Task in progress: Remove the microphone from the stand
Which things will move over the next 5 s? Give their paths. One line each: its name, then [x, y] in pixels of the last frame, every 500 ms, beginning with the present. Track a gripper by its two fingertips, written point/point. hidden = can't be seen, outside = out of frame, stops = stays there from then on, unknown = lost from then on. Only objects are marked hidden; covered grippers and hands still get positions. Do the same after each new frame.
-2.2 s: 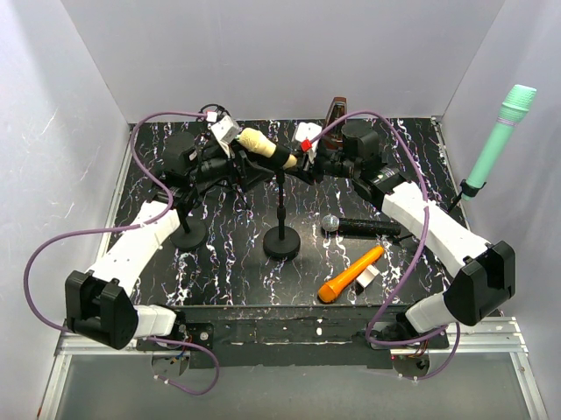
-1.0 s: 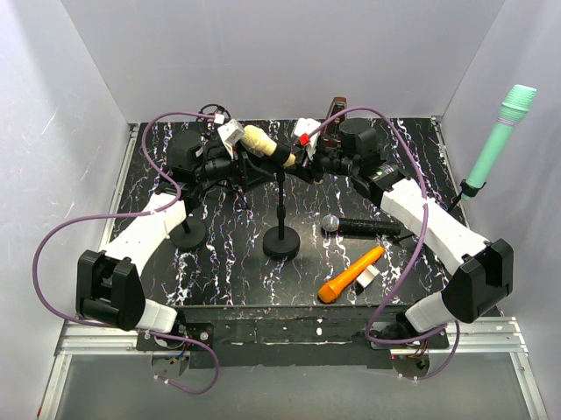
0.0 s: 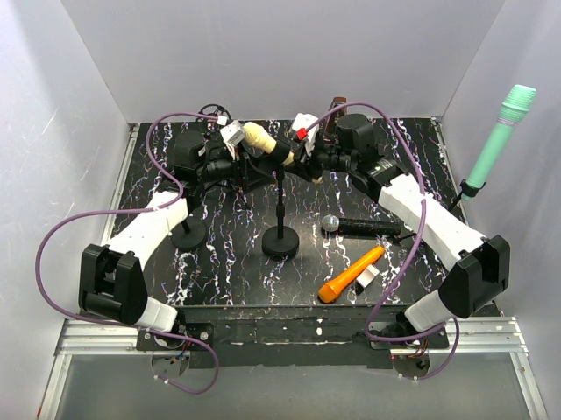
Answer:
cream microphone: [280, 151] [283, 158] [285, 163] [288, 163] [294, 159] [297, 157] [299, 158] [299, 158] [298, 156] [296, 146] [291, 136]
black round-base microphone stand: [280, 207] [282, 205] [282, 207] [284, 207] [287, 203] [292, 194] [295, 199] [295, 199] [295, 198] [293, 190] [289, 188]
robot's left gripper: [269, 168]/[275, 179] [270, 170]/[275, 182] [271, 172]/[275, 186] [272, 166]/[278, 182] [279, 170]/[281, 181] [277, 165]/[282, 179] [283, 158]/[289, 176] [286, 152]/[291, 173] [290, 166]/[292, 175] [287, 159]/[290, 169] [285, 154]/[289, 165]
robot's right gripper: [285, 166]/[290, 156] [268, 137]/[275, 114] [255, 165]/[257, 147] [262, 160]/[264, 148] [268, 154]/[270, 142] [270, 152]/[272, 140] [269, 154]/[270, 144] [271, 151]/[272, 142] [272, 152]/[272, 142] [268, 138]/[270, 128] [264, 133]/[268, 123]

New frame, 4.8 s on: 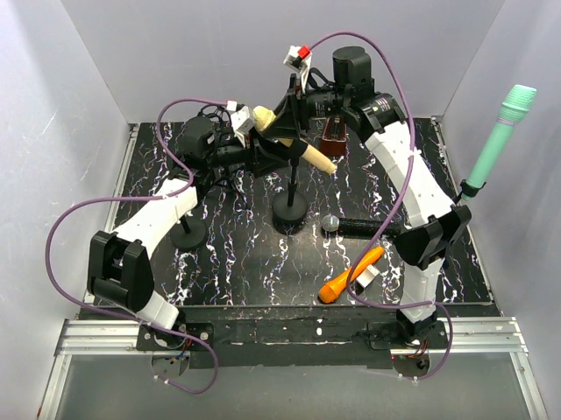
cream microphone: [294, 140] [285, 127] [277, 103] [299, 79] [349, 146] [367, 185] [371, 195] [374, 201] [378, 195] [383, 184] [384, 178]
black round-base microphone stand: [292, 186] [283, 192] [276, 198] [276, 201] [269, 203] [263, 205] stops
robot's left gripper: [284, 152]/[288, 163] [280, 149]/[285, 158] [279, 156]/[285, 165] [278, 162]/[284, 174] [267, 169]/[275, 182] [256, 160]/[273, 183] [232, 103]/[263, 116] [192, 37]/[226, 24] [173, 37]/[176, 8] [185, 31]/outside [167, 61]/[192, 50]
robot's right gripper: [263, 129]/[266, 120] [256, 120]/[262, 110] [256, 95]/[265, 85] [275, 40]/[289, 24] [339, 167]/[345, 154] [343, 192]/[346, 180] [346, 202]/[348, 190] [347, 207]/[352, 192] [341, 200]/[350, 182] [337, 188]/[347, 171] [333, 170]/[345, 152]

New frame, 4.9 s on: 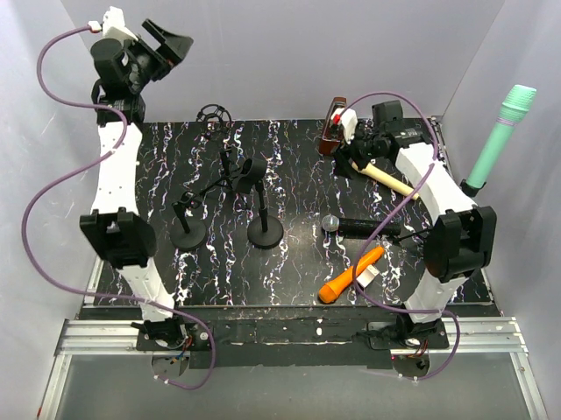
black round-base microphone stand: [262, 206] [262, 206] [262, 206] [262, 206] [262, 206] [262, 207] [262, 208] [281, 193] [300, 177] [292, 179] [295, 182]
robot's left gripper: [171, 55]/[191, 38] [180, 99]/[207, 110] [213, 154]/[227, 172] [184, 139]/[213, 156] [181, 139]/[211, 156] [188, 137]/[216, 156] [191, 140]/[217, 158] [232, 161]/[251, 186] [271, 186]/[287, 200] [292, 196]/[299, 201] [292, 192]/[298, 196]
robot's right gripper: [334, 172]/[346, 155] [317, 199]/[328, 177] [309, 216]/[320, 195] [274, 193]/[277, 175] [255, 185]/[255, 169] [248, 187]/[248, 177] [250, 195]/[250, 187] [270, 166]/[276, 162] [299, 146]/[305, 148] [293, 149]/[298, 151] [302, 149]/[308, 153]

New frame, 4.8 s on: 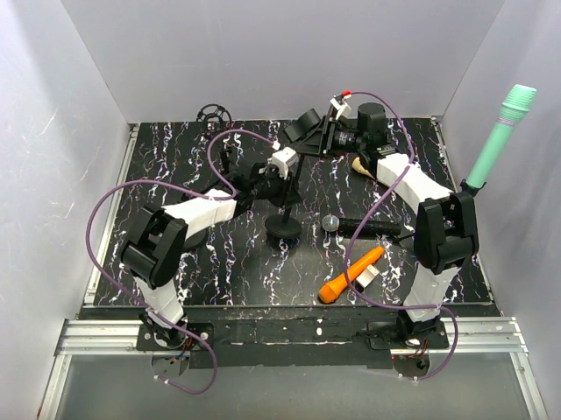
black round-base microphone stand: [294, 179] [299, 188] [296, 194] [300, 192] [304, 189] [300, 186] [312, 189] [309, 191] [310, 186] [312, 177] [309, 177]
robot's left gripper: [297, 196]/[301, 199] [286, 195]/[297, 203] [287, 190]/[298, 197] [300, 198]/[306, 202] [281, 193]/[303, 211] [293, 193]/[301, 198] [311, 191]/[314, 194] [281, 185]/[300, 201] [305, 197]/[309, 200] [298, 187]/[312, 200] [303, 199]/[310, 205]
robot's right gripper: [295, 149]/[299, 151] [308, 159]/[316, 164] [303, 163]/[308, 166] [310, 160]/[316, 164] [316, 162]/[323, 167] [309, 157]/[314, 160] [318, 156]/[324, 160] [313, 161]/[319, 166] [317, 159]/[323, 164] [319, 155]/[326, 161] [305, 155]/[309, 157]

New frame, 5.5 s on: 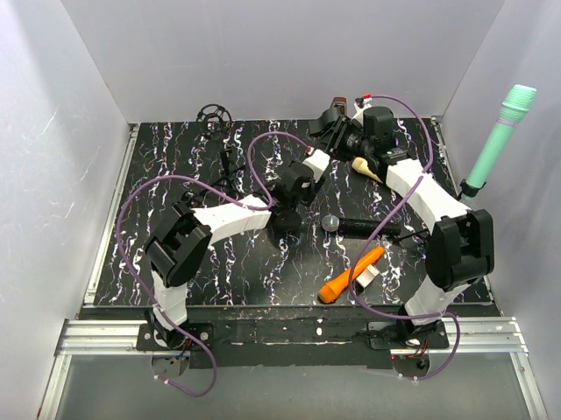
black round-base microphone stand: [306, 177] [300, 163] [290, 158] [288, 163] [289, 163] [290, 163] [287, 164] [289, 167] [296, 175] [299, 186] [294, 172]
robot's left gripper: [295, 179]/[309, 188] [272, 162]/[297, 178] [258, 140]/[285, 157] [260, 137]/[287, 153] [286, 135]/[296, 141] [269, 135]/[291, 148] [262, 129]/[285, 144] [282, 121]/[301, 135] [285, 123]/[294, 132] [303, 148]/[310, 159] [298, 138]/[306, 148]
robot's right gripper: [312, 146]/[319, 150] [302, 135]/[309, 135] [288, 139]/[294, 135] [283, 146]/[289, 140] [284, 146]/[291, 140] [286, 155]/[292, 149] [293, 191]/[304, 179] [301, 185]/[312, 172] [303, 194]/[314, 183] [305, 196]/[316, 184] [315, 195]/[326, 180]

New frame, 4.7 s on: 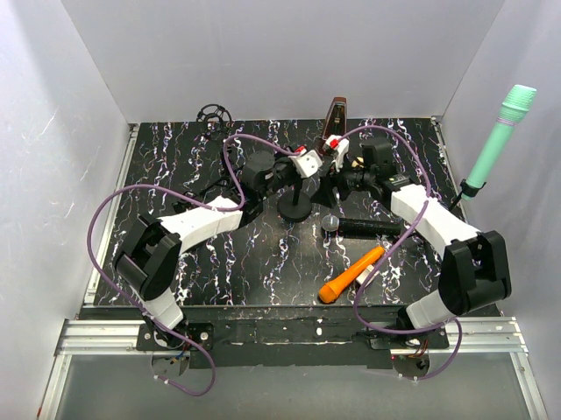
black round-base microphone stand: [297, 189] [291, 158] [282, 151] [278, 148] stops
mint green microphone: [499, 140] [499, 140] [499, 140] [499, 140] [499, 140] [499, 140] [499, 140] [500, 134] [488, 120] [477, 105] [450, 85]
black tripod microphone stand: [437, 227] [437, 227] [437, 227] [437, 227] [437, 227] [437, 227] [437, 227] [439, 223] [425, 209] [413, 191] [391, 175]
robot's left gripper: [302, 150]/[309, 161] [284, 118]/[294, 126] [266, 116]/[288, 132] [299, 113]/[323, 138] [331, 124]/[351, 152] [386, 142]/[398, 173] [399, 155]/[408, 186] [405, 157]/[414, 189] [403, 159]/[413, 191] [400, 159]/[410, 190] [363, 147]/[378, 178]
robot's right gripper: [311, 198]/[321, 184] [315, 194]/[326, 179] [329, 188]/[344, 173] [413, 182]/[445, 174] [473, 156]/[511, 158] [499, 138]/[537, 146] [485, 137]/[512, 143] [493, 129]/[509, 132] [480, 116]/[496, 117] [467, 99]/[483, 99] [425, 77]/[438, 75]

